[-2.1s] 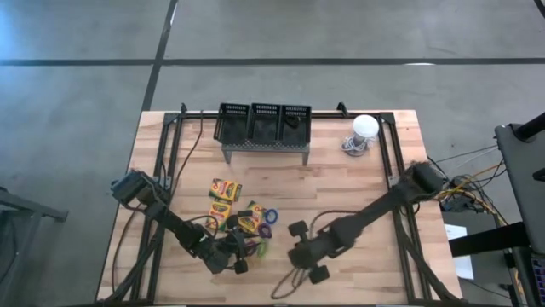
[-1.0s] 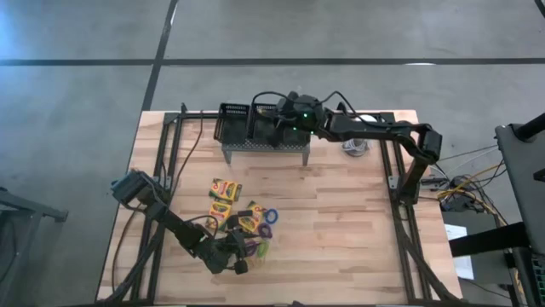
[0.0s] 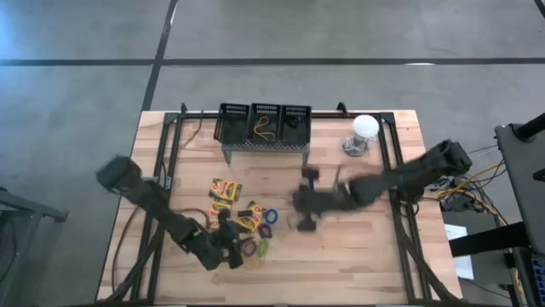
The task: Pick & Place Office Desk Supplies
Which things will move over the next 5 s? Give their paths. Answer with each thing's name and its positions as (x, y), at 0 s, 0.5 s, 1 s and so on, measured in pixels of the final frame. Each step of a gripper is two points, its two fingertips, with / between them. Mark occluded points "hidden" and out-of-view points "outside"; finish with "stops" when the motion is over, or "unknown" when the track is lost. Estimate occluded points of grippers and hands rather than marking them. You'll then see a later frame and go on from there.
yellow crayon box: (226, 189) (226, 189) (226, 189) (226, 189) (226, 189) (236, 193) (241, 196) (240, 195) (240, 197) (239, 202) (239, 206)
robot's left gripper: (251, 229)/(253, 236) (229, 201)/(232, 207) (231, 191)/(232, 203) (217, 180)/(221, 194) (205, 179)/(208, 183) (227, 186)/(227, 186) (229, 189)/(229, 189) (224, 188)/(224, 188) (227, 192)/(227, 192) (229, 195)/(229, 195) (234, 207)/(234, 207)
robot's right gripper: (287, 204)/(287, 198) (291, 243)/(291, 239) (288, 237)/(288, 233) (288, 237)/(288, 233) (288, 237)/(288, 233) (287, 234)/(287, 230) (277, 218)/(277, 211) (258, 199)/(257, 188) (251, 199)/(247, 188) (246, 199)/(244, 187) (249, 200)/(249, 188)

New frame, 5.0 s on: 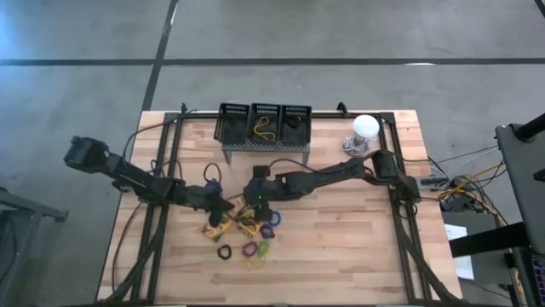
yellow crayon box: (239, 206) (241, 207) (242, 206) (243, 204) (246, 203) (249, 205) (255, 208) (256, 208) (256, 207) (255, 205) (241, 142)
robot's left gripper: (234, 207)/(234, 207) (237, 203)/(237, 203) (229, 211)/(229, 211) (228, 209)/(228, 209) (234, 211)/(234, 211) (236, 209)/(236, 209) (243, 205)/(244, 208) (251, 193)/(255, 208) (259, 202)/(260, 206) (256, 201)/(257, 204) (239, 120)/(241, 122)
robot's right gripper: (249, 200)/(249, 188) (257, 206)/(258, 194) (254, 209)/(256, 198) (254, 208)/(257, 198) (252, 207)/(255, 198) (255, 198)/(256, 196) (264, 208)/(264, 208) (264, 203)/(264, 203) (264, 204)/(265, 202) (283, 209)/(286, 201) (293, 208)/(295, 202)

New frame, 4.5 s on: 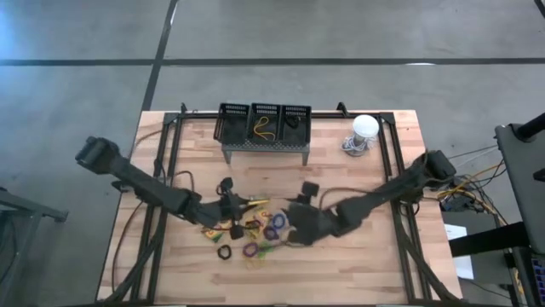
yellow crayon box: (255, 205) (241, 142) (232, 105) (237, 106) (236, 106) (234, 105) (233, 104) (233, 104) (233, 104) (235, 107) (237, 111)
robot's left gripper: (256, 201)/(257, 204) (239, 120)/(241, 122) (232, 107)/(232, 109) (239, 105)/(239, 107) (236, 99)/(237, 105) (235, 97)/(237, 104) (235, 95)/(237, 105) (233, 89)/(237, 102) (211, 99)/(217, 108) (210, 117)/(211, 117) (218, 120)/(218, 120)
robot's right gripper: (283, 209)/(286, 201) (293, 208)/(295, 202) (300, 181)/(303, 177) (297, 181)/(298, 177) stops

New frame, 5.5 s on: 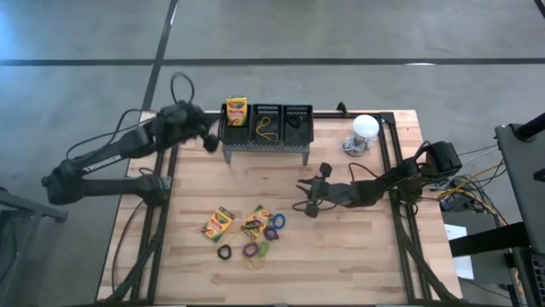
blue hair tie: (278, 221) (278, 221) (278, 221) (278, 221) hidden (278, 221) (278, 221) (278, 221) (278, 221) (277, 222) (280, 207)
black rubber band: (272, 235) (272, 235) (272, 235) (272, 235) (263, 215) hidden hidden (272, 130) stops
robot's left gripper: (218, 120)/(218, 120) (234, 206)/(234, 206) (246, 215)/(246, 216) (250, 212)/(252, 219) stops
robot's right gripper: (295, 186)/(297, 182) (284, 212)/(284, 206) (279, 235)/(279, 224) (274, 240)/(274, 230) (270, 225)/(270, 224) (259, 125)/(260, 125) (260, 123)/(264, 116) (266, 189)/(266, 180) (279, 220)/(281, 210) (278, 220)/(279, 212) (281, 210)/(281, 209)

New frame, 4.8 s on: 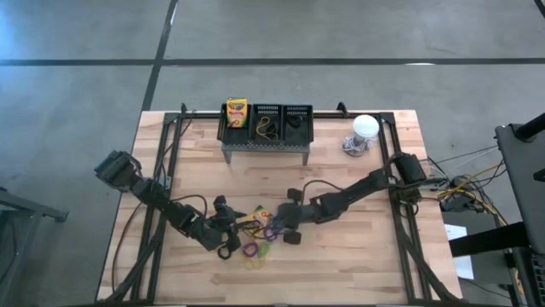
blue hair tie: (276, 223) (285, 182) (294, 121) (291, 125) (293, 135) stops
robot's left gripper: (247, 215)/(249, 221) (247, 215)/(249, 221) (246, 215)/(249, 221) (246, 215)/(249, 221) (247, 215)/(249, 221) (259, 222)/(261, 230) (244, 227)/(246, 234) (245, 217)/(249, 227) (249, 223)/(250, 229) (265, 204)/(266, 205) (260, 130)/(260, 131)
robot's right gripper: (278, 218)/(278, 215) (286, 176)/(287, 174) (296, 120)/(297, 119) (293, 126)/(297, 121) (290, 176)/(292, 167) (292, 259)/(291, 251) (283, 248)/(283, 240) stops

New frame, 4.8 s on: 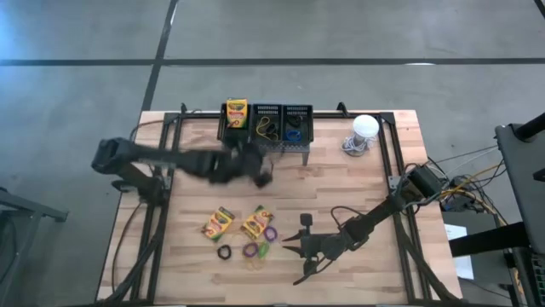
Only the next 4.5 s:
yellow crayon box: (256, 222) (256, 222) (256, 222) (256, 222) (256, 222) (256, 222) (257, 222) (256, 223) (260, 217) (284, 206)
robot's left gripper: (263, 147)/(264, 147) (259, 131)/(261, 133) (256, 120)/(263, 129) (254, 194)/(257, 207) (246, 215)/(249, 227) (239, 212)/(245, 223) (245, 224)/(245, 226) (247, 215)/(247, 215) (247, 219)/(247, 219) (265, 227)/(265, 227)
robot's right gripper: (283, 246)/(283, 242) (284, 246)/(284, 242) (284, 246)/(284, 242) (284, 246)/(283, 242) (282, 247)/(281, 241) (284, 246)/(283, 241) (277, 228)/(278, 223) (265, 219)/(266, 210) (273, 212)/(275, 205) (299, 199)/(303, 193)

